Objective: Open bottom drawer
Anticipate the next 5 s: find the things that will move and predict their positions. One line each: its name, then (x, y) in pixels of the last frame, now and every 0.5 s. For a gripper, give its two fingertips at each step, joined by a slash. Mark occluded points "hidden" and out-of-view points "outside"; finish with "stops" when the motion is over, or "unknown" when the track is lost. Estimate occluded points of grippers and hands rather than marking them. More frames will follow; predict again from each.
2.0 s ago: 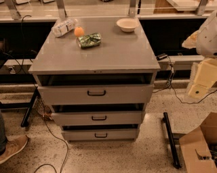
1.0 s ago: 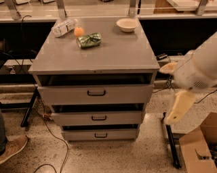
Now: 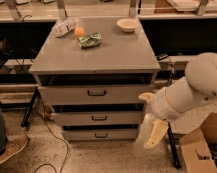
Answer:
robot gripper with yellow fingers: (139, 97)/(146, 147) (137, 111)/(143, 154) (133, 120)/(138, 159) (130, 125)/(134, 161) (128, 126)/(132, 160) (126, 126)/(129, 158) (124, 126)/(127, 156) (125, 129)/(127, 158) (127, 131)/(129, 159) stops

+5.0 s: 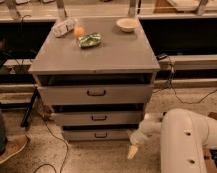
gray drawer with black handle: (100, 132) (100, 132) (100, 132) (100, 132) (100, 133) (100, 135) (100, 138) stops
robot gripper with yellow fingers: (126, 131)/(129, 158) (124, 129)/(127, 156) (123, 127)/(126, 153) (123, 126)/(125, 149) (123, 128)/(124, 144) (123, 132)/(123, 142) (123, 139)/(123, 145) stops

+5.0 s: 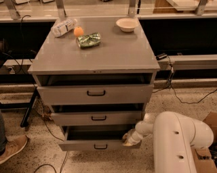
gray drawer with black handle: (100, 138) (100, 138) (100, 138) (100, 138) (100, 138) (100, 138) (100, 139) (100, 141) (100, 144) stops
robot gripper with yellow fingers: (123, 139)/(123, 145) (123, 139)/(123, 145) (123, 137)/(124, 148) (123, 134)/(125, 153) (123, 131)/(125, 158) (122, 136)/(123, 155) (123, 138)/(123, 151) (123, 143)/(123, 154) (124, 147)/(124, 158) (124, 151)/(124, 160) (124, 151)/(124, 160)

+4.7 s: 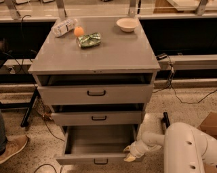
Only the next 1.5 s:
robot gripper with yellow fingers: (124, 151)/(124, 160) (123, 151)/(124, 160) (125, 148)/(126, 164) (127, 144)/(129, 170)

